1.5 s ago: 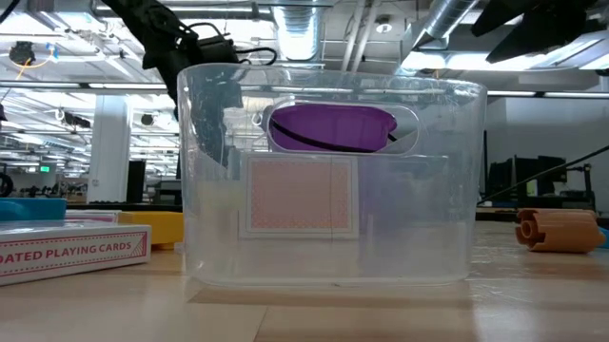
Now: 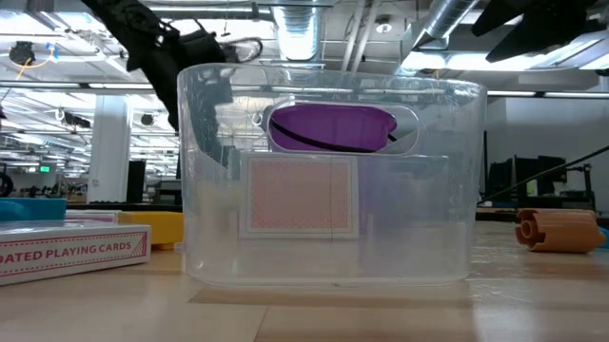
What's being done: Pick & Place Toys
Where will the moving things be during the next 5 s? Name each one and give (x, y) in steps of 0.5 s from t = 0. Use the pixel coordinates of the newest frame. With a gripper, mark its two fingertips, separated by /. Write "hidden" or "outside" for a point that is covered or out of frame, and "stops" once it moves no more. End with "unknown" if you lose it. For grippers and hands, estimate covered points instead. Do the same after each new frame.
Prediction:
robot's left gripper: (223, 162)/(221, 163) (230, 110)/(225, 101) (221, 100)/(213, 84) (118, 127)/(98, 94) outside outside outside outside outside outside outside
robot's right gripper: (474, 34)/(487, 60) (488, 49)/(500, 67) (499, 40)/(507, 58) (493, 36)/(502, 50) (485, 40)/(497, 50) stops

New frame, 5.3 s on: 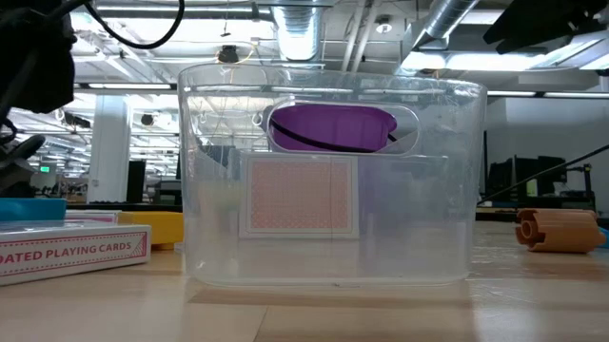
grey block: hidden hidden hidden hidden (73, 91) (207, 91) (234, 92) (244, 126) hidden hidden hidden
robot's left gripper: outside outside outside outside (92, 114)/(63, 80) (225, 102)/(225, 98) (248, 103)/(253, 102) (275, 140)/(281, 142) (271, 172)/(276, 174) stops
robot's right gripper: (485, 40)/(497, 51) (485, 40)/(497, 51) (485, 39)/(497, 51) (486, 53)/(498, 60) (483, 58)/(497, 63) (481, 42)/(492, 47) (482, 21)/(491, 30) (482, 21)/(491, 29) (480, 21)/(491, 32) (471, 28)/(488, 38) (473, 31)/(489, 41)

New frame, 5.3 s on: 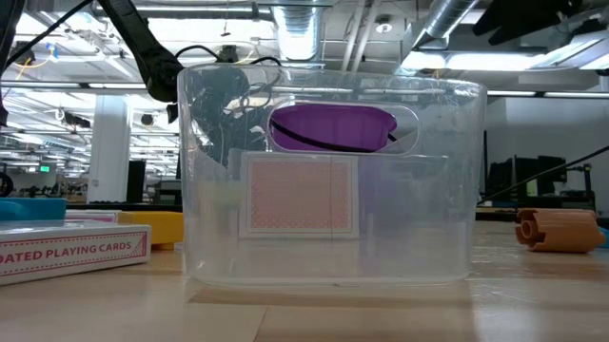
red and white playing card box: (43, 253) (43, 253) (43, 253) (43, 253) (43, 253) (43, 253) (44, 253) (45, 254) (49, 255) (54, 255) (61, 256)
robot's left gripper: (271, 176)/(279, 177) (264, 172)/(271, 173) (246, 119)/(245, 109) (234, 101)/(231, 91) (195, 121)/(183, 106) (179, 44)/outside (164, 175)/(112, 152) (190, 221)/(144, 221) (180, 233)/(144, 234) (168, 241)/(146, 239) (169, 243)/(162, 237)
robot's right gripper: (474, 33)/(490, 43) (478, 35)/(491, 43) (489, 29)/(497, 36) (489, 30)/(497, 37) (489, 29)/(497, 38) (489, 29)/(498, 38) (492, 32)/(499, 40) stops

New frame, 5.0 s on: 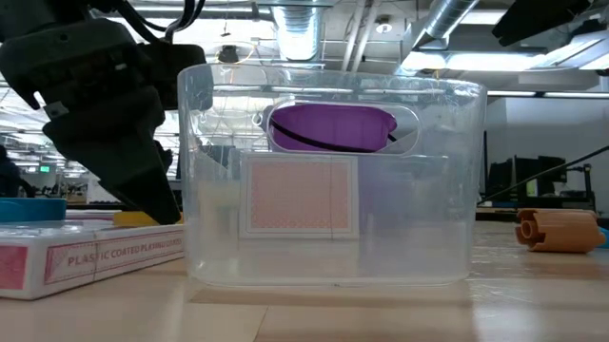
yellow toy block: (150, 229) (148, 228) (151, 187) (155, 154) (167, 156) hidden hidden hidden hidden hidden hidden
red and white playing card box: (61, 256) (67, 255) (71, 252) stops
robot's left gripper: (169, 243)/(162, 237) (162, 244)/(157, 242) (177, 188)/(173, 181) (175, 152)/(173, 147) (200, 151)/(203, 149) (239, 156)/(246, 159) (257, 130)/(266, 127) (247, 150)/(256, 147) (247, 151)/(256, 147) (252, 169)/(261, 166) (248, 178)/(257, 176)

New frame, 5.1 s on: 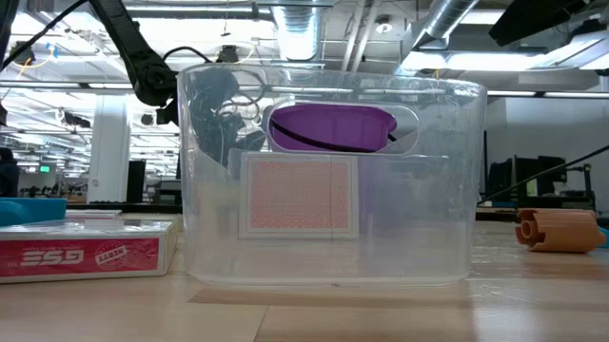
robot's left gripper: (247, 179)/(256, 177) (246, 179)/(257, 176) (242, 178)/(254, 176) (240, 178)/(256, 176) (241, 178)/(256, 176) (240, 179)/(255, 177) (263, 175)/(268, 171) (259, 98)/(254, 86) (255, 73)/(247, 57) (262, 14)/outside outside
robot's right gripper: (491, 36)/(498, 44) (491, 36)/(498, 44) (491, 36)/(498, 44) (491, 36)/(498, 44) (491, 36)/(498, 44) (491, 36)/(498, 44) (493, 35)/(499, 43) (494, 43)/(499, 48) (492, 53)/(499, 55) (507, 64)/(513, 70) (545, 113)/(594, 125)

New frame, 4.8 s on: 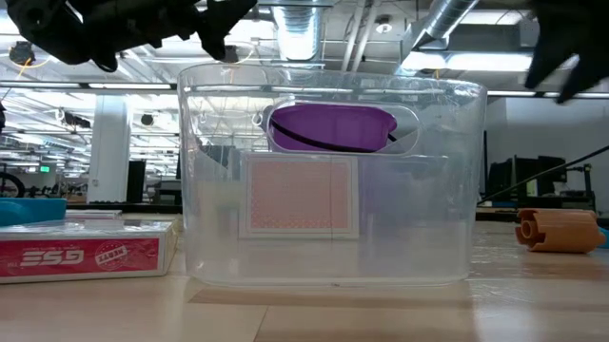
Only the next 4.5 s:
flat blue toy piece: (584, 237) (584, 237) (584, 237) (584, 237) (584, 237) (584, 237) (578, 216) (521, 119) (442, 82) (379, 53)
robot's left gripper: outside (256, 3)/outside (257, 8)/outside (257, 8)/outside (257, 8)/outside (257, 8)/outside (257, 11)/outside (260, 38)/(250, 22) (256, 80)/(259, 72) (207, 104)/(221, 103)
robot's right gripper: (525, 87)/(553, 102) (545, 136)/outside (537, 201)/outside (549, 241)/outside (560, 246)/outside (572, 246)/(605, 246) (574, 219)/(600, 215) (501, 120)/(519, 126) (437, 69)/(449, 74) (361, 49)/(367, 56)

